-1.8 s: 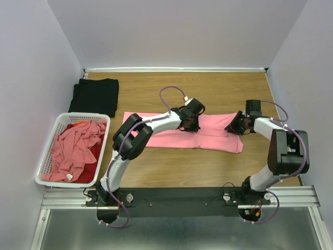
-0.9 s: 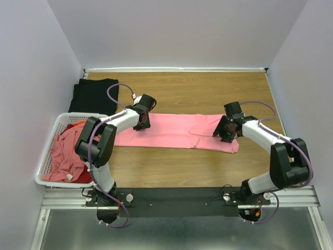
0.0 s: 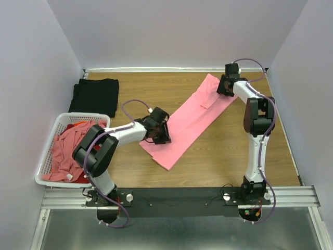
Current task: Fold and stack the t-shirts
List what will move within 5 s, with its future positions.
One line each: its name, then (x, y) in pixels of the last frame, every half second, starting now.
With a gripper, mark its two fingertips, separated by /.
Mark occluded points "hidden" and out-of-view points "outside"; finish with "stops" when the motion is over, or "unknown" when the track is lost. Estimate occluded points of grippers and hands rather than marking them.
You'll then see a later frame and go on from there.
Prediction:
pink t-shirt: (188, 122) (189, 124) (189, 124) (195, 122) (198, 121) stops
robot's left gripper: (165, 142)/(170, 141) (166, 134)/(172, 133) (162, 142)/(165, 142) (177, 152)/(179, 152) (175, 155)/(182, 154) (162, 159)/(171, 158) (163, 157)/(172, 157) (165, 156)/(173, 157) (166, 158)/(174, 159) (170, 162)/(177, 163) (176, 165)/(176, 165)
robot's right gripper: (220, 93)/(227, 95) (218, 94)/(227, 97) (211, 104)/(216, 106) (205, 92)/(210, 93) (208, 92)/(216, 94) (211, 136)/(221, 138) (209, 163)/(218, 166) (211, 167)/(217, 169) (212, 168)/(212, 168) stops

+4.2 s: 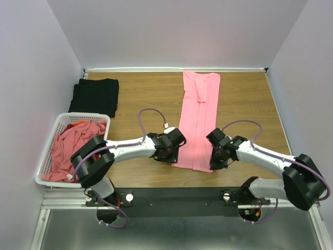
pink t-shirt: (198, 121) (198, 122) (198, 123) (197, 126) (196, 116) (196, 110) stops
robot's left gripper: (167, 161)/(175, 162) (172, 162)/(177, 163) (176, 166)/(176, 166) (176, 165)/(176, 165) (175, 126)/(175, 126) (177, 116)/(177, 116) (177, 111)/(177, 111) (178, 111)/(178, 111) (175, 112)/(178, 112) (166, 111)/(174, 110) (175, 127)/(176, 127)
robot's right gripper: (211, 168)/(211, 168) (212, 168)/(212, 168) (213, 170)/(213, 170) (211, 165)/(211, 165) (215, 132)/(215, 132) (215, 124)/(215, 124) (215, 118)/(215, 118) (216, 119)/(216, 119) (213, 119)/(217, 120) (200, 115)/(211, 114) (191, 120)/(205, 115)

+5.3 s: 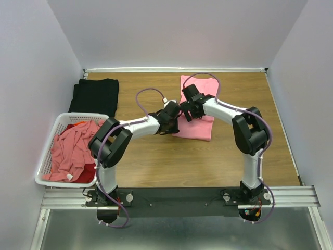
pink t-shirt: (196, 108) (197, 108) (196, 115) (192, 119) (191, 120) (191, 120) (191, 120) (191, 120) (191, 121) (190, 122) (189, 123)
robot's left gripper: (176, 131)/(177, 131) (178, 132)/(178, 132) (181, 143)/(182, 143) (175, 149)/(177, 149) (175, 151)/(176, 151) (176, 151)/(177, 151) (176, 151)/(177, 151) (175, 151)/(176, 151) (169, 153)/(174, 152) (164, 154)/(176, 151) (166, 154)/(174, 152)
robot's right gripper: (191, 118)/(205, 112) (198, 107)/(211, 101) (202, 105)/(216, 103) (204, 140)/(204, 140) (212, 153)/(212, 153) (209, 142)/(209, 142) (208, 152)/(208, 152) (214, 150)/(214, 150) (218, 151)/(218, 151) (214, 142)/(225, 146) (208, 150)/(221, 152)

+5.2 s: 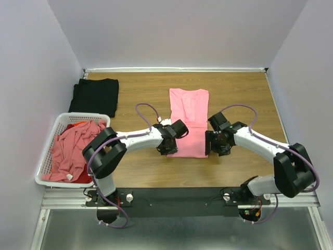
pink t-shirt: (188, 123) (188, 123) (188, 123) (187, 134) (185, 139) (183, 129) (182, 128) (183, 126) stops
robot's left gripper: (168, 154)/(172, 153) (171, 154)/(171, 154) (171, 154)/(171, 154) (167, 162)/(167, 162) (167, 162)/(167, 162) (163, 122)/(163, 122) (160, 122)/(160, 122) (162, 117)/(162, 117) (164, 116)/(164, 116) (166, 118)/(166, 118) (160, 118)/(163, 118)
robot's right gripper: (206, 154)/(219, 155) (203, 156)/(214, 157) (205, 158)/(206, 158) (208, 165)/(208, 165) (211, 157)/(211, 157) (206, 118)/(206, 118) (201, 118)/(201, 118) (204, 115)/(204, 115) (207, 119)/(207, 119) (208, 121)/(208, 121) (209, 120)/(214, 120)

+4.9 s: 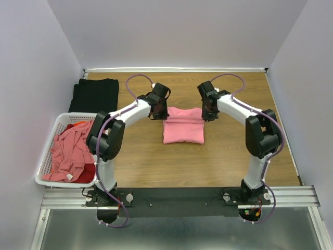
pink t-shirt: (183, 126) (182, 126) (181, 126) (182, 125) (184, 123) (184, 122) (184, 122) (183, 123) (182, 123) (181, 121) (178, 121)
robot's left gripper: (165, 118)/(165, 118) (151, 114)/(163, 112) (159, 129)/(164, 129) (162, 137)/(165, 137) (164, 137)/(166, 137) (161, 134)/(166, 134) (170, 129)/(174, 129) (169, 135)/(174, 135) (167, 110)/(171, 110) (167, 110)/(170, 110) (161, 110)/(168, 109)
robot's right gripper: (207, 120)/(209, 121) (204, 110)/(215, 109) (191, 116)/(203, 111) (183, 126)/(194, 116) (191, 108)/(204, 100) (194, 103)/(204, 101) (193, 129)/(194, 130) (200, 139)/(201, 140) (191, 100)/(193, 101) (190, 109)/(191, 110) (194, 105)/(195, 106)

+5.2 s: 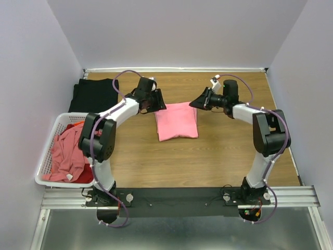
robot's left gripper: (159, 110)/(166, 108) (149, 127)/(156, 126) (143, 128)/(150, 126) (152, 128)/(158, 127) (164, 133)/(166, 133) (154, 135)/(164, 132) (138, 129)/(150, 126) (134, 130)/(146, 126) (124, 128)/(135, 123) (123, 130)/(134, 125) (138, 129)/(148, 124)
robot's right gripper: (190, 105)/(191, 106) (168, 129)/(168, 129) (171, 137)/(171, 137) (184, 112)/(184, 112) (191, 127)/(191, 127) (194, 121)/(194, 121) (190, 102)/(190, 102) (188, 100)/(193, 102) (159, 136)/(169, 130) (165, 139)/(169, 137) (166, 134)/(166, 134)

